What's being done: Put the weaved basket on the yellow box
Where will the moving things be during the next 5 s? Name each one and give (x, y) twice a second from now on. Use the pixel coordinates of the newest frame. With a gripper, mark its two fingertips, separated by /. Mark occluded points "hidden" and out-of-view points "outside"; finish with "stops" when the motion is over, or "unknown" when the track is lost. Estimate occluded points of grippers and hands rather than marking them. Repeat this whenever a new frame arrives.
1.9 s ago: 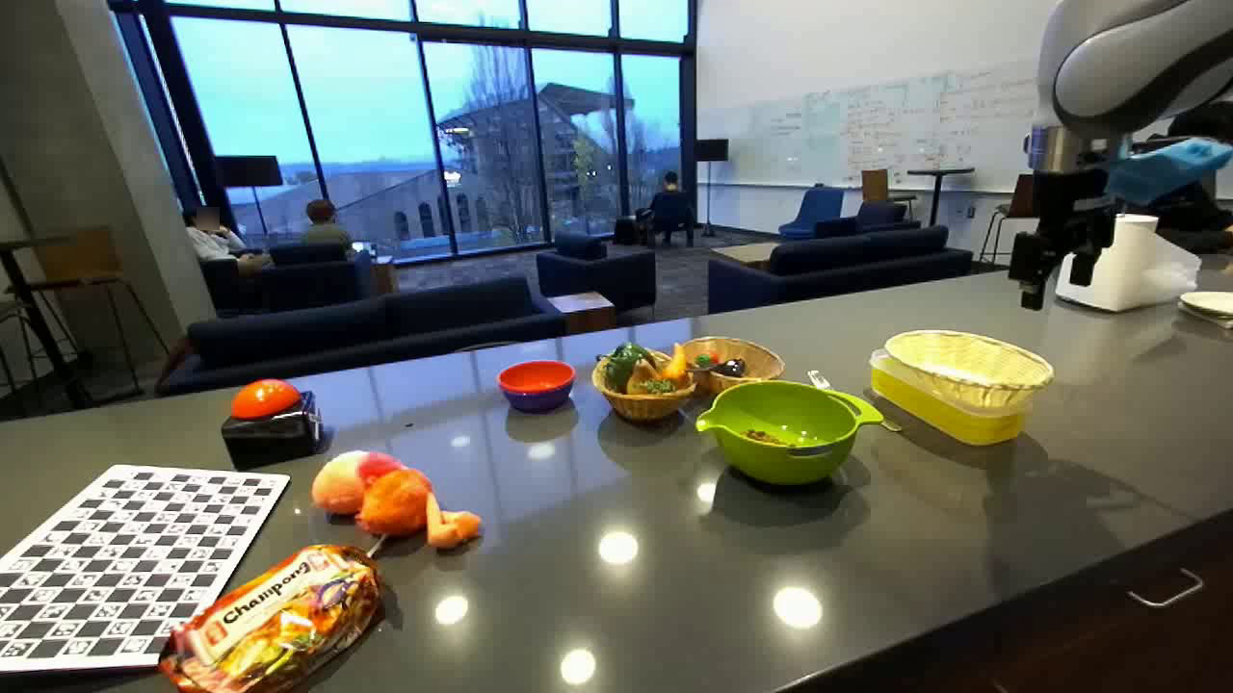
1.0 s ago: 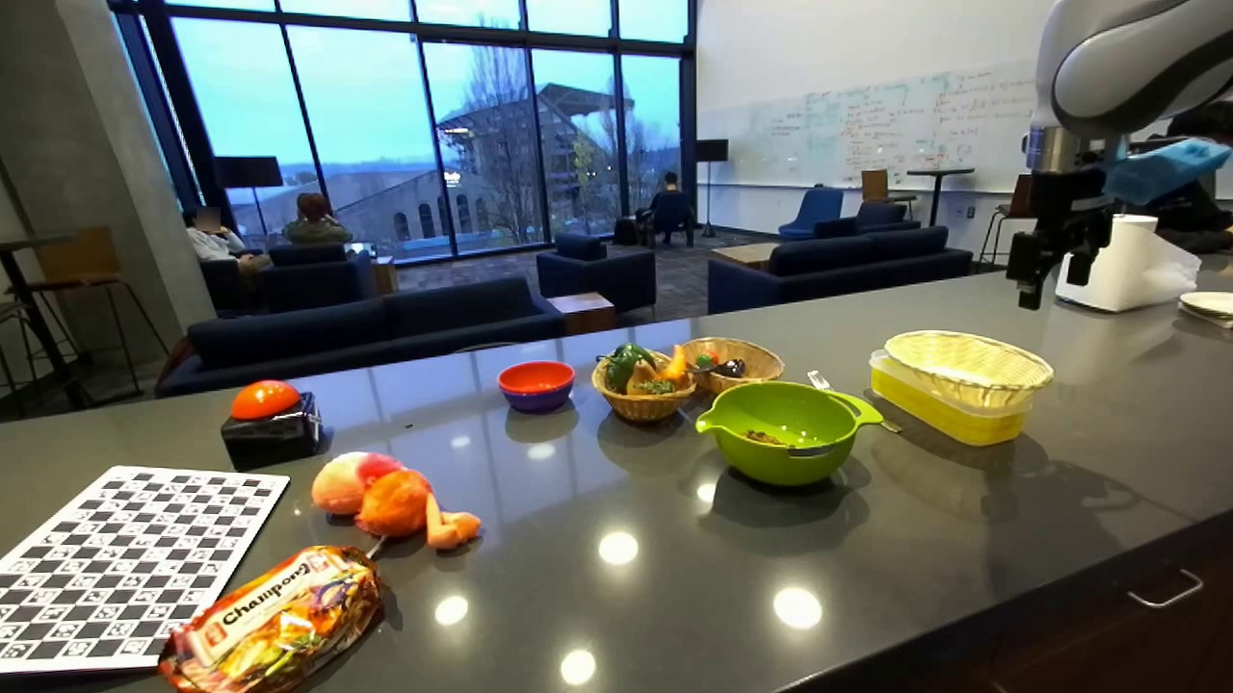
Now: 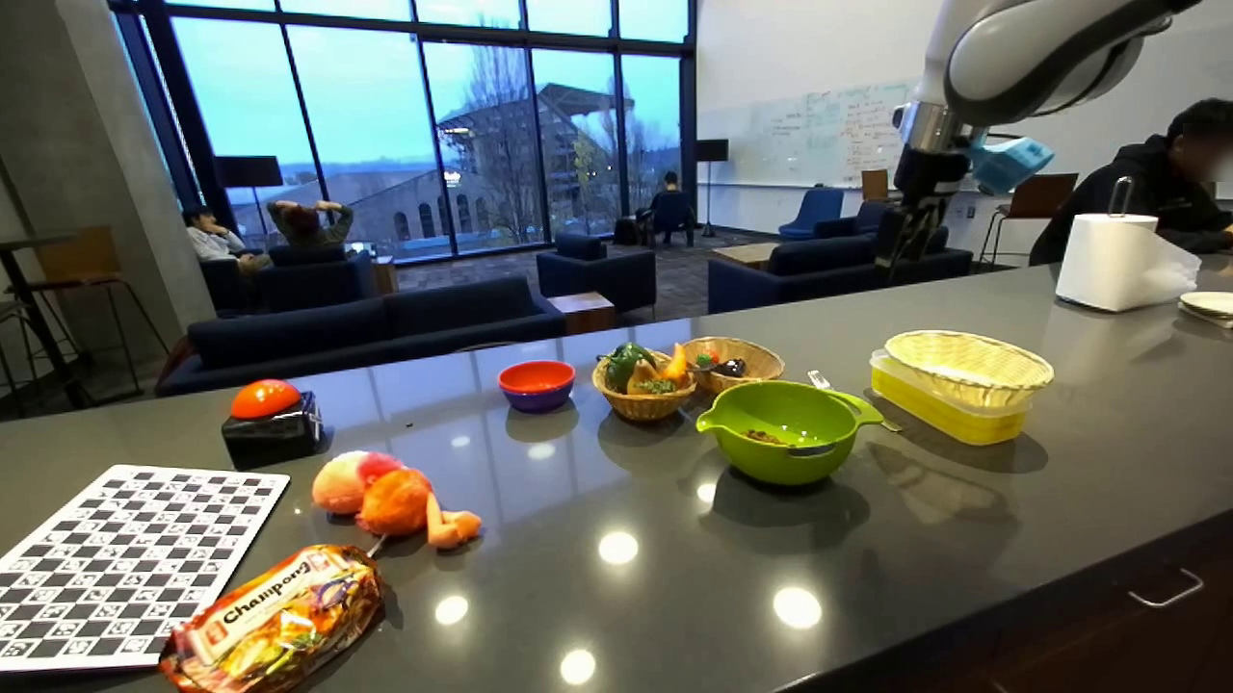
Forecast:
gripper: (910, 262)/(881, 282) (850, 284)/(830, 301) (809, 309)/(796, 328) (795, 308)/(785, 327) (803, 316)/(792, 334) (790, 329)/(781, 346) (780, 339)/(773, 357) (777, 338)/(771, 356) (783, 353)/(776, 370) stops

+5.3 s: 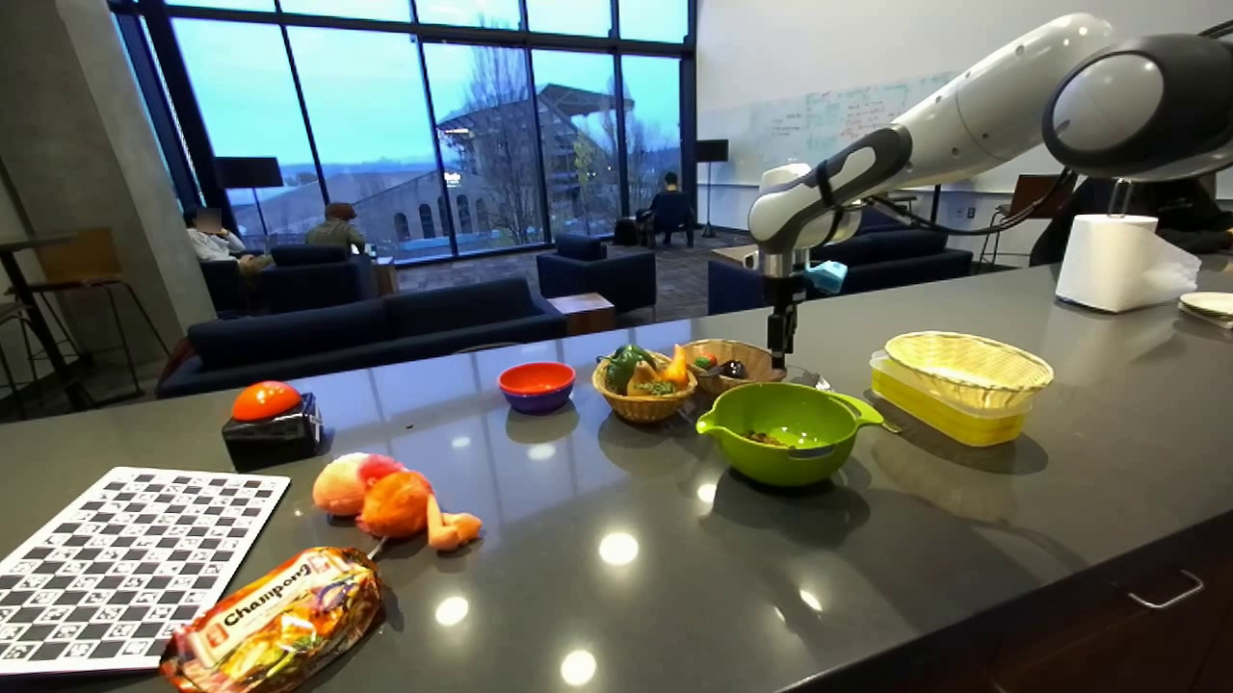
gripper: (787, 353)/(779, 368) (786, 353)/(778, 368) (770, 355)/(763, 370) (742, 352)/(738, 368) (744, 359)/(740, 375) (747, 370)/(742, 384) (741, 374)/(739, 381) (736, 369)/(735, 370) (739, 367)/(738, 369) stops

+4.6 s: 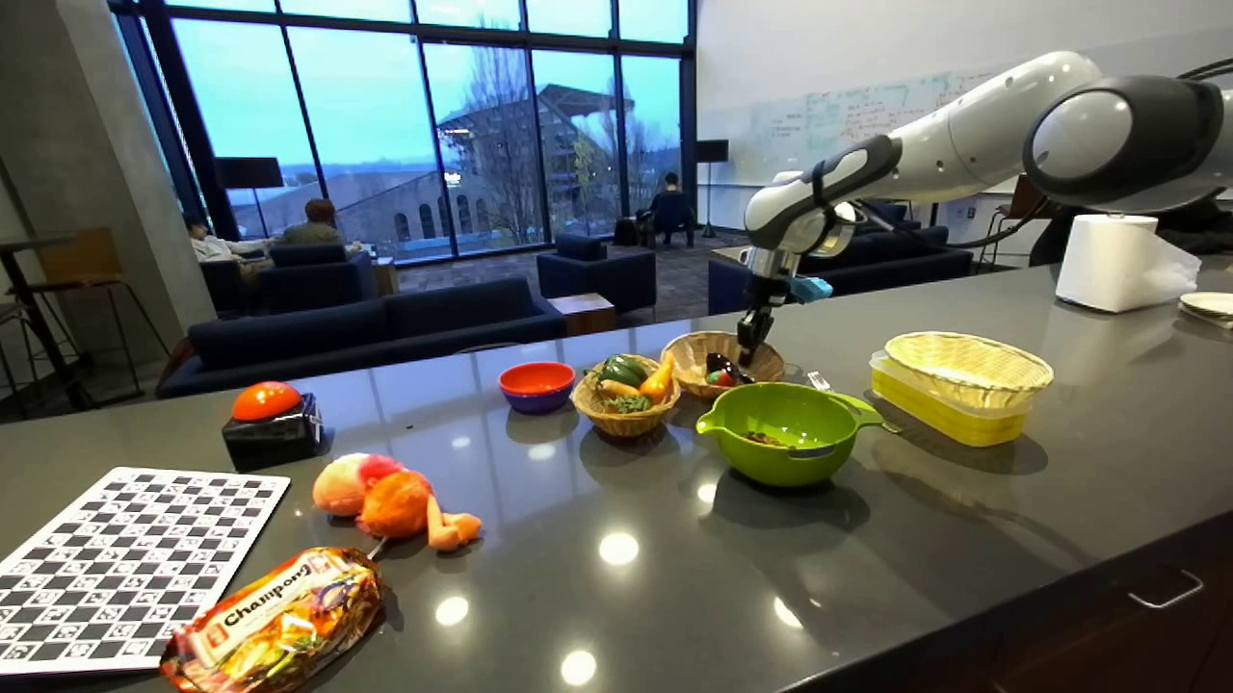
brown woven basket: (724, 364) (717, 360) (718, 351) (727, 340) (737, 330) (754, 319) (771, 311) (785, 309) (807, 316) (830, 314) (855, 314)
gripper: (745, 364)/(744, 365) (743, 360)/(741, 360) (744, 354)/(742, 354) (758, 347)/(756, 346) (767, 338)/(765, 338) (784, 328)/(781, 327) (805, 320)/(802, 319) (820, 320)/(817, 319) (842, 335)/(838, 334) (867, 340)/(864, 338) (892, 332)/(888, 331)

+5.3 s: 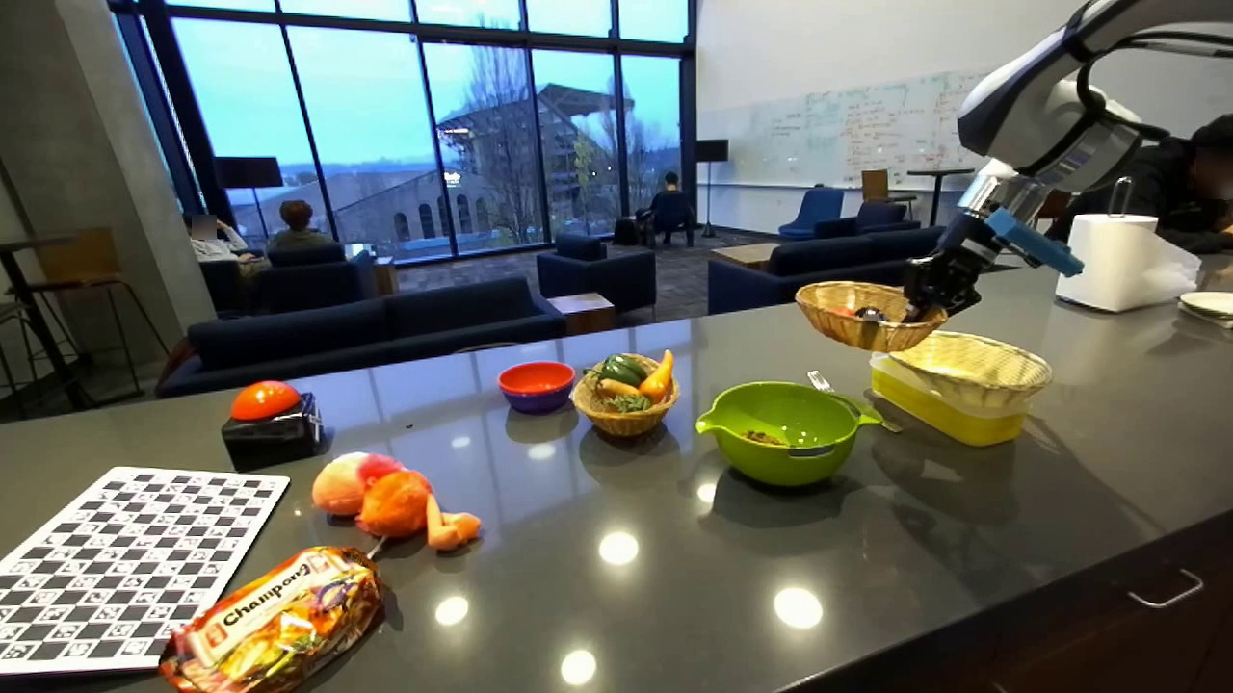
brown woven basket: (871, 314) (900, 314) (922, 316) (941, 320) (955, 326) (968, 333) (977, 340) (979, 343) (979, 348) stops
gripper: (908, 336)/(905, 334) (937, 335)/(934, 333) (955, 336)/(951, 334) (979, 345)/(975, 343) (995, 353)/(992, 351) (1009, 355)/(1005, 353) (1019, 361)/(1015, 359) (1019, 364)/(1015, 362) stops

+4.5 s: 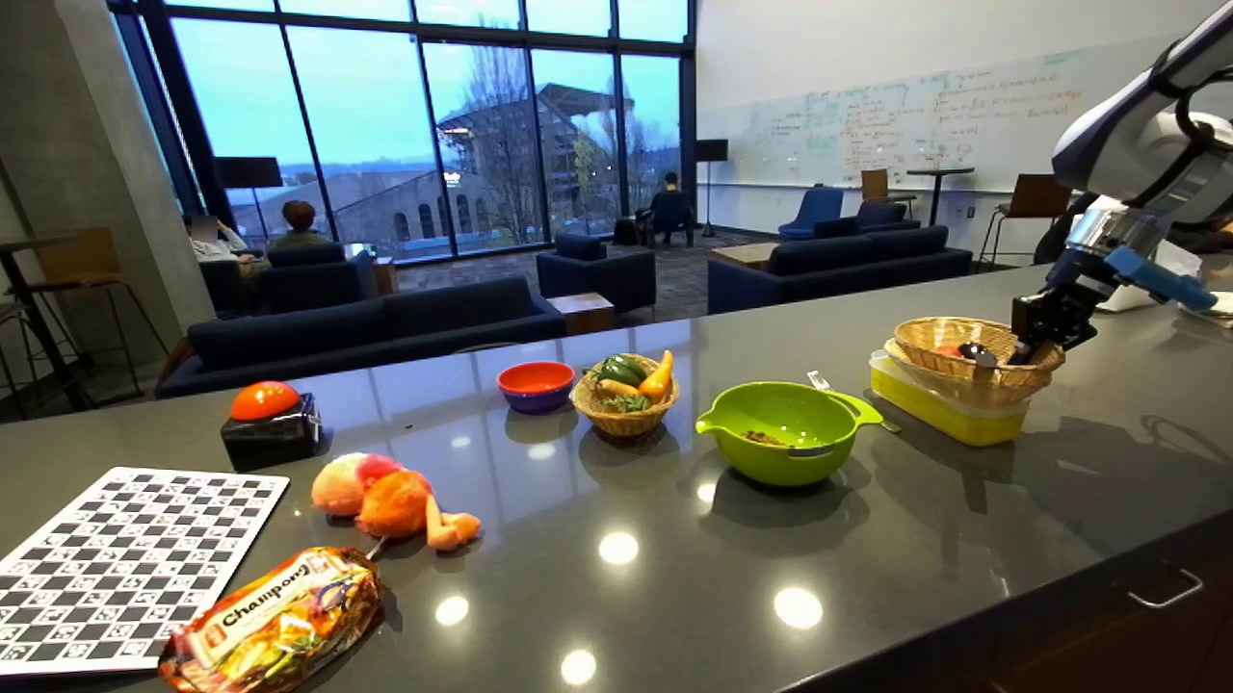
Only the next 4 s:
gripper: (1019, 373)/(1015, 371) (1018, 372)/(1012, 370) (1026, 368)/(1001, 359) (1036, 361)/(994, 345) (1034, 349)/(991, 336) (1031, 323)/(985, 315) (1022, 319)/(977, 311) (1018, 314)/(974, 307) (1015, 293)/(972, 286)

